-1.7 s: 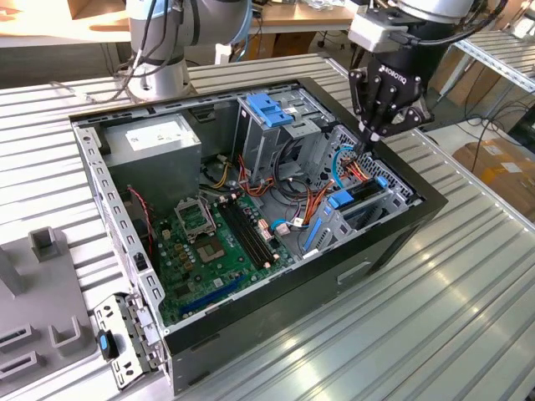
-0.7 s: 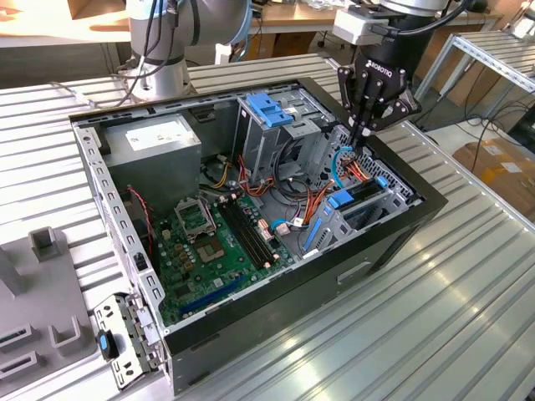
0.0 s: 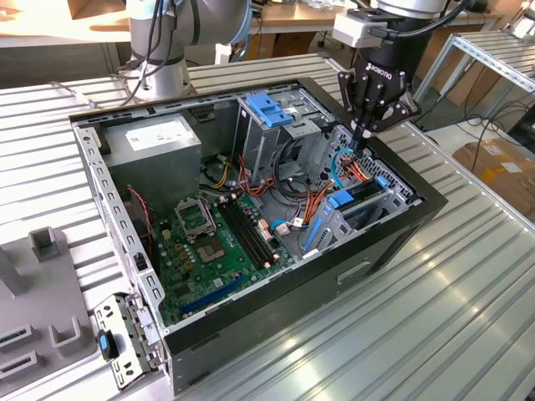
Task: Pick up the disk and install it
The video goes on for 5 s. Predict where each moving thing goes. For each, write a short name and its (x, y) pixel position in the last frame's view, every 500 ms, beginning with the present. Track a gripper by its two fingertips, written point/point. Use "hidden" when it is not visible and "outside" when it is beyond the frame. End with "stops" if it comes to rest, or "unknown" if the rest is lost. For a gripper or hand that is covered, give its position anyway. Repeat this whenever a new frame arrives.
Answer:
gripper: (359, 147)/(359, 147) (361, 149)/(361, 149) (359, 149)/(366, 154) (361, 153)/(365, 156) (362, 156)/(365, 158) (361, 161)/(364, 163) (356, 163)/(359, 165) (358, 168)/(360, 170) (360, 171)/(363, 174) (359, 172)/(362, 175) (360, 176)/(362, 178)

